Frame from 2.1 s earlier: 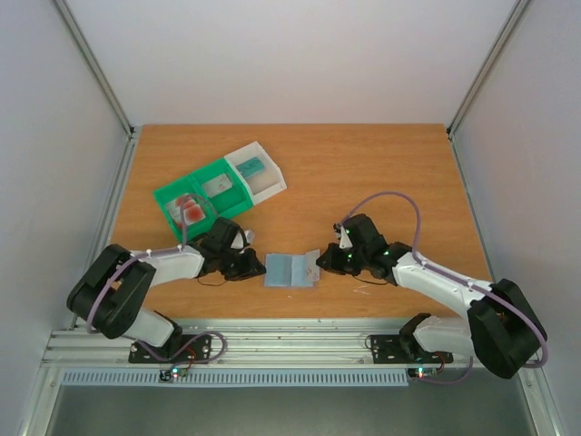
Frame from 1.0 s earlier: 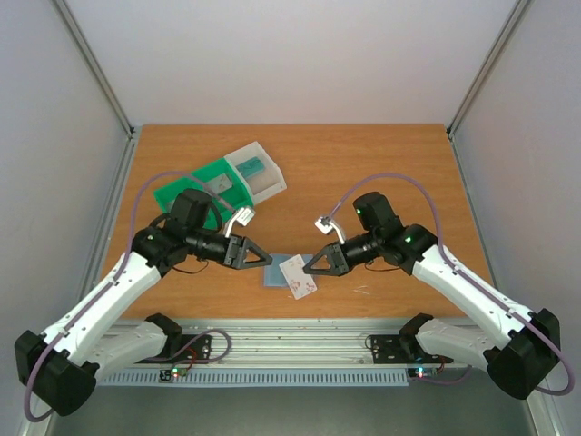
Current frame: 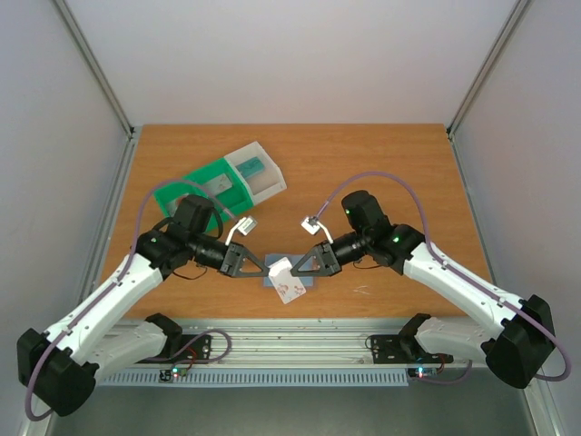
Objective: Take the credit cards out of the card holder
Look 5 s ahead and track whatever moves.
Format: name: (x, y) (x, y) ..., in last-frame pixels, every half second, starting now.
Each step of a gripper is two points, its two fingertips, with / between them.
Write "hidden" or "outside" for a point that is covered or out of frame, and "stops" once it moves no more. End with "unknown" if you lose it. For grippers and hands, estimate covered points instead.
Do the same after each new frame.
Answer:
white patterned card: (287, 281) (286, 265) (266, 222) (245, 206) (224, 189) (218, 185) stops
robot's left gripper: (268, 272)/(268, 272) (268, 261)/(268, 261) (254, 223)/(254, 223) (224, 200)/(224, 200) (211, 189)/(211, 189) (210, 179)/(210, 179) (212, 178)/(212, 178) (214, 180)/(214, 180) (213, 181)/(216, 178) (212, 182)/(216, 178) (204, 185)/(216, 175)
robot's right gripper: (292, 273)/(292, 273) (293, 265)/(299, 260) (295, 259)/(310, 254) (298, 258)/(314, 256) (295, 256)/(314, 253) (292, 251)/(313, 247) (292, 249)/(314, 246) stops

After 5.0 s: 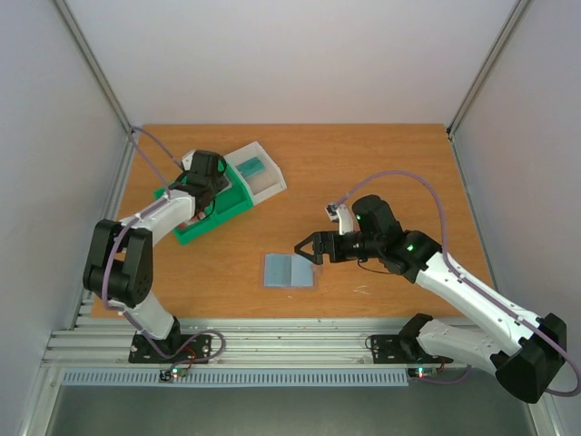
robot's left gripper: (203, 185)/(217, 175) (221, 200)/(238, 193) (254, 249)/(267, 244) (261, 261)/(272, 254) (264, 261)/(274, 253) (268, 260)/(278, 252) (269, 263)/(278, 255) (262, 263)/(274, 255) (263, 266)/(275, 258) (268, 262)/(274, 258) (272, 264)/(277, 260)
robot's right gripper: (296, 250)/(318, 247) (296, 253)/(317, 255) (297, 263)/(303, 265) (289, 271)/(296, 273) (286, 272)/(290, 274) (288, 273)/(288, 273) (287, 273)/(287, 273) stops

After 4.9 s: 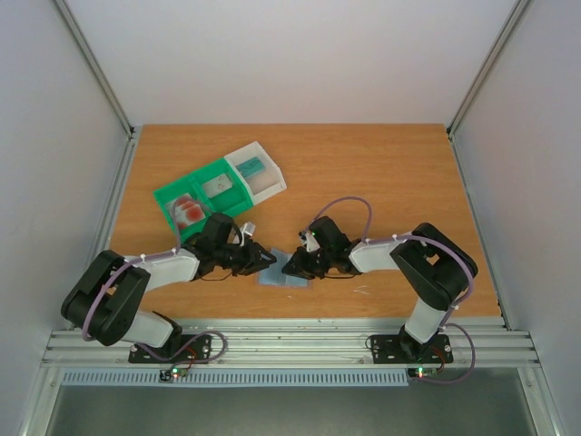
robot's left gripper: (271, 264)/(276, 260) (278, 265)/(284, 260) (290, 265)/(297, 260) (292, 267)/(300, 263) (289, 264)/(296, 261) (284, 267)/(292, 264) (286, 266)/(294, 263) (287, 267)/(295, 264) stops
robot's right gripper: (283, 270)/(286, 272) (291, 268)/(297, 270) (307, 261)/(314, 262) (312, 260)/(320, 261) (309, 264)/(316, 265) (306, 269)/(312, 270) (303, 270)/(309, 271) (306, 273)/(312, 274) (304, 272)/(308, 273) stops

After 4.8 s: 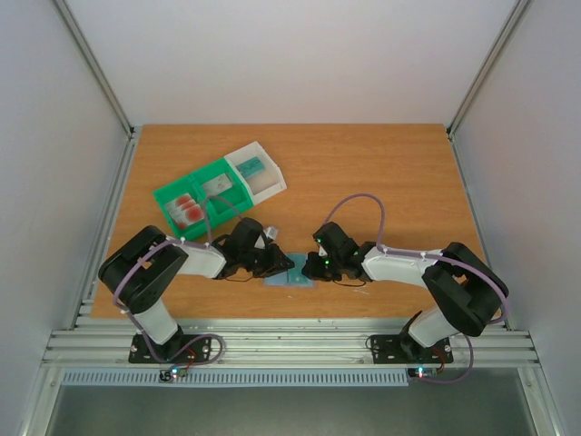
teal VIP card: (298, 268) (298, 268) (298, 268) (297, 268) (297, 268) (291, 267) (277, 262) (290, 265) (298, 277) (299, 277) (299, 269)
robot's left gripper: (291, 266)/(294, 265) (292, 265)/(292, 264) (290, 266)/(292, 265) (290, 265)/(291, 264) (290, 265)/(290, 265) (284, 263)/(284, 263) (271, 259)/(271, 259) (285, 262)/(285, 262) (291, 272)/(291, 272) (293, 273)/(293, 273) (285, 257)/(293, 262)
robot's right gripper: (304, 271)/(307, 272) (304, 271)/(307, 272) (304, 271)/(307, 272) (304, 271)/(307, 272) (304, 271)/(307, 272) (304, 271)/(307, 271) (307, 270)/(312, 270) (310, 265)/(318, 262) (309, 267)/(321, 262) (308, 272)/(315, 269) (309, 264)/(309, 264)

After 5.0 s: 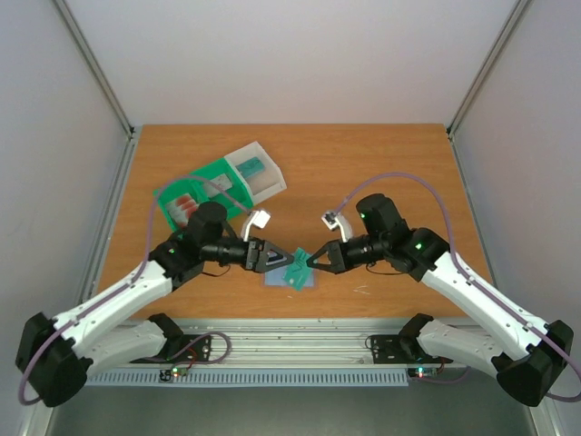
teal VIP card: (299, 269) (298, 231) (291, 210) (287, 206) (284, 206) (278, 208) (256, 185) (243, 173) (243, 167) (246, 167) (248, 167)
robot's left gripper: (283, 255)/(293, 259) (264, 230)/(276, 227) (280, 224)/(282, 220) (281, 222)/(281, 221) (277, 222)/(277, 222) (271, 223)/(271, 223) (250, 199)/(250, 199) (242, 177)/(242, 177) (242, 170)/(242, 170) stops
robot's right gripper: (309, 262)/(309, 262) (311, 227)/(311, 227) (303, 210)/(303, 210) (301, 205)/(301, 205) (301, 207)/(302, 208) (306, 217)/(319, 226) (314, 237)/(335, 241) (315, 242)/(338, 245) stops

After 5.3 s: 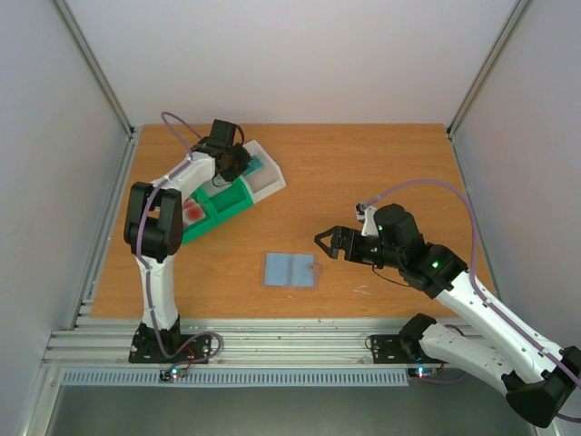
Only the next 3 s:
robot's left gripper: (245, 165)/(245, 165) (243, 165)/(245, 164) (241, 161)/(246, 157) (230, 161)/(250, 147) (228, 181)/(255, 171) (229, 209)/(253, 210) (226, 218)/(247, 222)
robot's right gripper: (316, 239)/(341, 244) (317, 240)/(342, 244) (318, 241)/(344, 245) (321, 239)/(348, 243) (331, 234)/(360, 237) (341, 231)/(372, 233) (343, 228)/(375, 229)

